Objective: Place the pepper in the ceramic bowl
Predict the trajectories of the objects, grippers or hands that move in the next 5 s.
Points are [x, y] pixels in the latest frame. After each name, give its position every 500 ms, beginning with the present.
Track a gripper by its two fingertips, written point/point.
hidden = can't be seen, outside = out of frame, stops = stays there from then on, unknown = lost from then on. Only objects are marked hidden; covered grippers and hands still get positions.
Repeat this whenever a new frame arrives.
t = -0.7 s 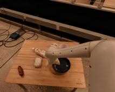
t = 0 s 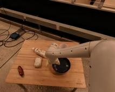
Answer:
dark red pepper: [21, 71] [21, 71] [21, 71] [21, 71] [21, 71] [21, 71] [21, 71] [21, 71] [21, 70] [22, 67] [28, 60]
robot's right gripper: [58, 64]/[46, 67] [58, 64]/[46, 67] [58, 64]/[46, 67] [57, 64]/[46, 67] [46, 68]/[34, 72] [36, 73]/[23, 79] [29, 74]/[16, 81] [25, 72]/[13, 80] [23, 72]/[17, 76] [22, 72]/[21, 72] [27, 63]/[27, 64]

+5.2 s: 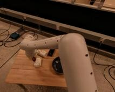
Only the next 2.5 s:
dark red pepper: [32, 56] [42, 52] [49, 53] [55, 54] [60, 56] [62, 58]
robot's right gripper: [32, 60]/[32, 60] [42, 55]/[41, 55] [49, 56]/[49, 56] [54, 57]/[54, 57] [62, 58]/[56, 59] [66, 61]/[54, 63]

